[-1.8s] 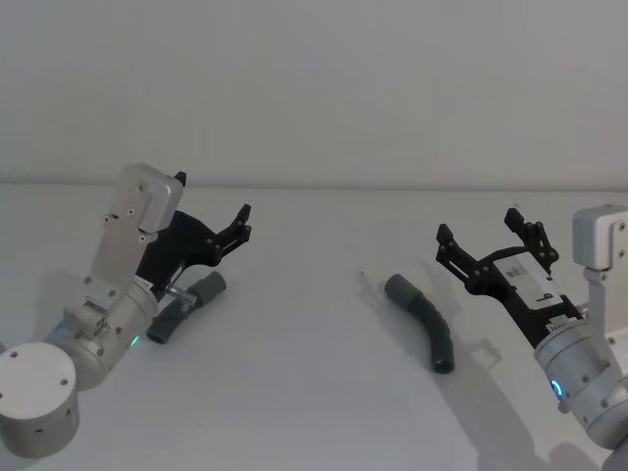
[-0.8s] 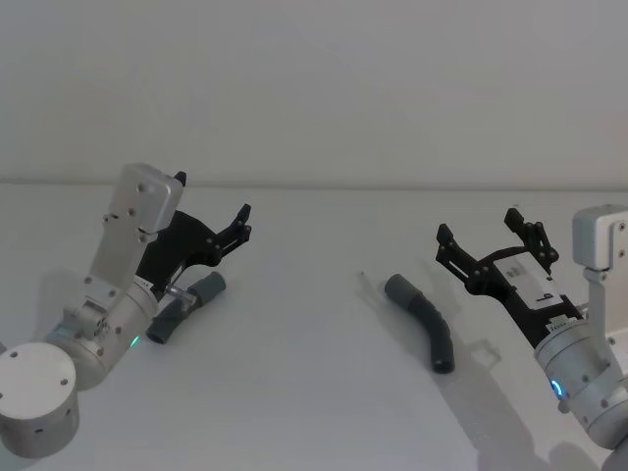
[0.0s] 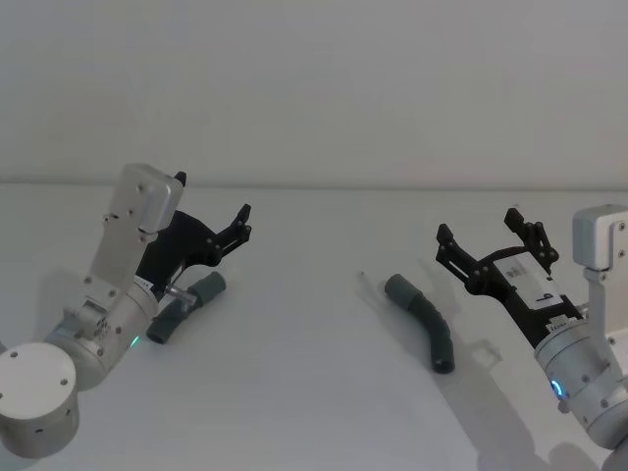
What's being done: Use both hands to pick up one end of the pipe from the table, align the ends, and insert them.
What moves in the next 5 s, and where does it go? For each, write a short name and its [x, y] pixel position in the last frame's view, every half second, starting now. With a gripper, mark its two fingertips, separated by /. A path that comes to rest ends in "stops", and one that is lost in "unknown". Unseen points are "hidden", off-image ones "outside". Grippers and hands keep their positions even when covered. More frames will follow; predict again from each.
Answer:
robot's left gripper: [184, 173]/[246, 207] [169, 166]/[232, 203] [140, 175]/[200, 217] [146, 191]/[200, 235] [153, 221]/[201, 266] [160, 239]/[204, 282] [168, 251]/[211, 292] [174, 261]/[217, 301] [180, 262]/[222, 300] [182, 270]/[223, 308] [182, 272]/[223, 311]

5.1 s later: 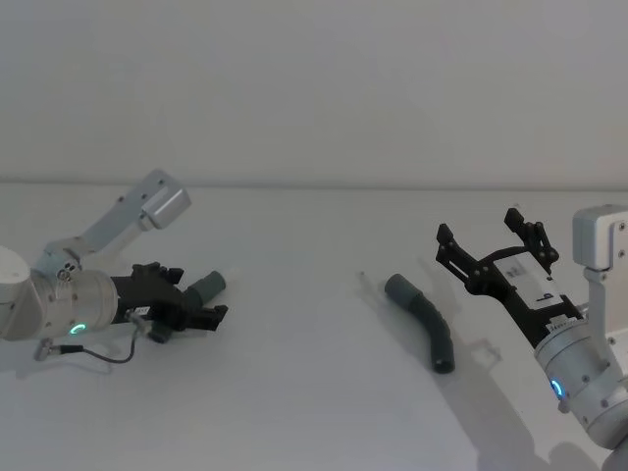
robot's left gripper: [182, 271]/[223, 309] [183, 272]/[227, 308] [188, 276]/[230, 309] [198, 283]/[223, 302] [202, 287]/[218, 299] stops
robot's right gripper: [443, 229]/[508, 213] [443, 229]/[508, 213] [443, 229]/[508, 213] [443, 229]/[508, 213] [443, 229]/[508, 213] [442, 229]/[508, 213] [421, 256]/[482, 236] [392, 313]/[446, 284] [390, 349]/[438, 313] [396, 342]/[443, 304] [394, 335]/[440, 298]

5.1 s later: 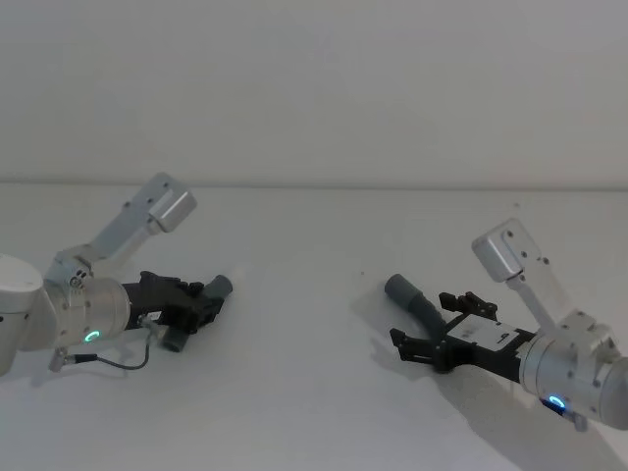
gray hose with white connector: [200, 307] [200, 307] [200, 307] [200, 307] [200, 307] [200, 307] [204, 298] [213, 276] [227, 268] [238, 274] [251, 288]
curved gray corrugated hose: [426, 318] [426, 318] [426, 318] [424, 318] [422, 319] [420, 320] [420, 303] [422, 276] [427, 274] [432, 284] [430, 292]
robot's left gripper: [202, 287]/[218, 300] [202, 287]/[218, 300] [202, 287]/[218, 300] [202, 287]/[218, 300] [202, 287]/[218, 300] [202, 287]/[218, 300] [205, 282]/[221, 295] [216, 254]/[231, 269] [233, 246]/[245, 264] [245, 253]/[253, 274] [259, 270]/[264, 292]
robot's right gripper: [394, 335]/[441, 299] [395, 330]/[441, 297] [392, 329]/[437, 297] [395, 326]/[430, 301] [405, 319]/[421, 308] [407, 318]/[420, 310] [407, 306]/[420, 297] [409, 271]/[421, 260] [412, 273]/[422, 260] [421, 287]/[428, 271] [420, 296]/[426, 279]

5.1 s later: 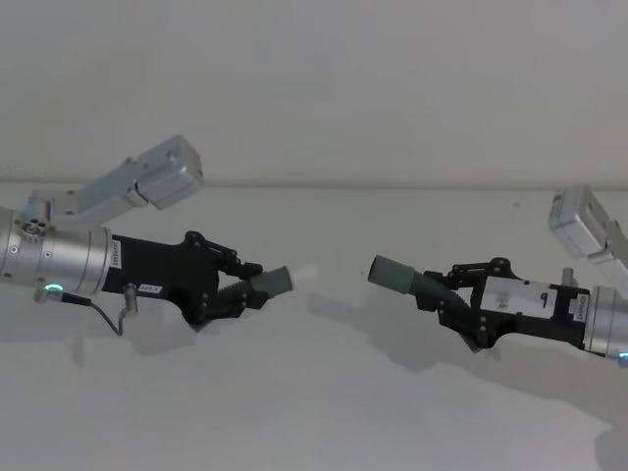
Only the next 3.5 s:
gray hose with white connector: [253, 290] [260, 293] [263, 292] [265, 291] [266, 292] [268, 294] [270, 296] [271, 298]
curved gray corrugated hose: [430, 293] [421, 300] [413, 305] [405, 308] [399, 306] [395, 303] stops
robot's left gripper: [262, 273]/[266, 295] [270, 277]/[273, 300] [274, 275]/[276, 298] [276, 274]/[278, 297] [276, 276]/[278, 299] [278, 277]/[280, 300] [282, 279]/[282, 302] [282, 284]/[282, 307]
robot's right gripper: [418, 298]/[425, 281] [411, 304]/[417, 287] [402, 309]/[407, 292] [393, 313]/[398, 296] [388, 310]/[393, 293] [384, 307]/[389, 290] [380, 309]/[384, 292] [378, 310]/[383, 293]

